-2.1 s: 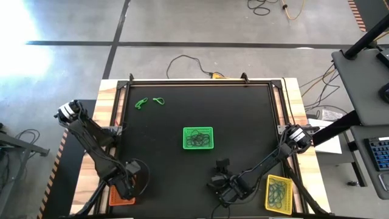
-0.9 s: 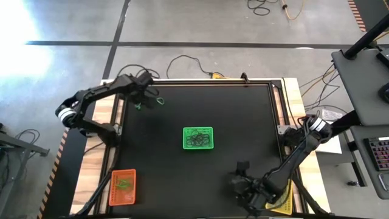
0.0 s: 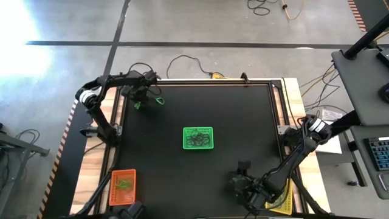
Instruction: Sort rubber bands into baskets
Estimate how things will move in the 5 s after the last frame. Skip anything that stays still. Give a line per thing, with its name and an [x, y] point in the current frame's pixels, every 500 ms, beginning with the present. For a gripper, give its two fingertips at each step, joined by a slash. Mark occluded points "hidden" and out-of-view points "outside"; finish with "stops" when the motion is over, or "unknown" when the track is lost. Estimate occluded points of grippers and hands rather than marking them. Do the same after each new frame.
green rubber band: [138, 105] [139, 103] [137, 104] [136, 104] hidden hidden hidden hidden [137, 179] hidden hidden
left gripper: [136, 103]/[141, 105] [137, 102]/[140, 103] [137, 102]/[139, 103] [137, 103]/[138, 104] [136, 103]/[138, 104] [136, 103]/[137, 105] [136, 105]/[138, 106] [152, 128]/[152, 130] [139, 170]/[138, 172] [128, 185]/[126, 187] [127, 184]/[123, 187]
right gripper: [230, 184]/[233, 172] [230, 184]/[233, 172] [230, 184]/[233, 172] [230, 184]/[233, 172] [230, 184]/[233, 172] [230, 184]/[232, 172] [230, 184]/[232, 172] [229, 184]/[232, 172] [227, 180]/[230, 168] [224, 174]/[227, 164] [223, 173]/[226, 163]

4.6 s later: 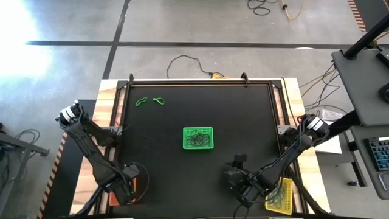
left gripper: [126, 187]/[125, 188] [128, 184]/[122, 187] [138, 166]/[133, 171] [153, 140]/[151, 146] [159, 116]/[162, 122] [154, 104]/[160, 107] [153, 102]/[160, 105] [153, 100]/[160, 102] [157, 103]/[160, 104] stops
right gripper: [223, 173]/[226, 163] [223, 173]/[226, 163] [224, 174]/[227, 163] [226, 174]/[227, 164] [228, 176]/[229, 166] [230, 179]/[231, 169] [232, 180]/[234, 170] stops

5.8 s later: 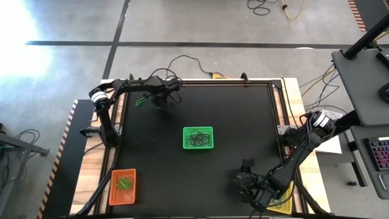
green rubber band: hidden hidden [136, 189] hidden hidden hidden hidden [123, 183] stops
left gripper: [157, 104]/[159, 105] [147, 140]/[148, 141] [137, 175]/[136, 176] [131, 188]/[129, 189] [127, 186]/[125, 187] [130, 171]/[129, 174] [139, 148]/[138, 153] [147, 126]/[147, 133] [144, 113]/[147, 120] [138, 103]/[145, 108] [138, 103]/[144, 107]
right gripper: [234, 181]/[236, 170] [232, 178]/[234, 168] [230, 176]/[233, 166] [229, 173]/[231, 164] [227, 171]/[229, 162] stops

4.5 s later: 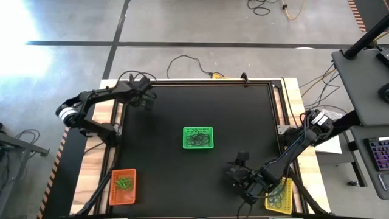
green rubber band: hidden hidden hidden hidden hidden [141, 104] [141, 104] [139, 106] [142, 125] hidden hidden
left gripper: [138, 103]/[145, 108] [138, 103]/[144, 107] [138, 103]/[144, 106] [138, 102]/[144, 105] [139, 102]/[143, 104] [140, 102]/[143, 103] [140, 103]/[142, 104] [139, 105]/[141, 106] [145, 121]/[146, 122] [139, 143]/[139, 144] [133, 164]/[132, 165]

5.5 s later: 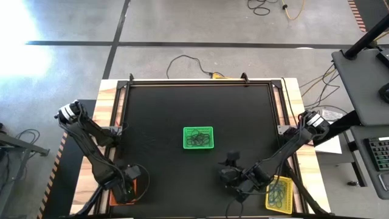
left gripper: [127, 186]/[125, 187] [128, 184]/[124, 187] [129, 183]/[122, 187] [130, 184]/[123, 187] [135, 188]/[128, 193] [158, 165]/[151, 173] [167, 127]/[164, 133] [159, 115]/[157, 119] [153, 120]/[153, 123] [152, 124]/[152, 127] [153, 128]/[153, 131]
right gripper: [218, 173]/[218, 162] [217, 175]/[217, 165] [217, 177]/[216, 167] [219, 175]/[219, 164] [220, 171]/[222, 157] [210, 154]/[212, 140] [223, 131]/[222, 118] [245, 121]/[245, 110] [250, 125]/[250, 118] [248, 131]/[248, 128] [247, 130]/[247, 127]

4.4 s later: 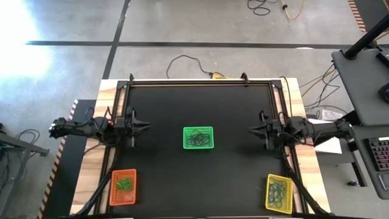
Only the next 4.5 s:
left gripper: [151, 123]/[151, 127] [153, 127]/[153, 130] [155, 131]/[154, 133] [157, 131]/[157, 133] stops

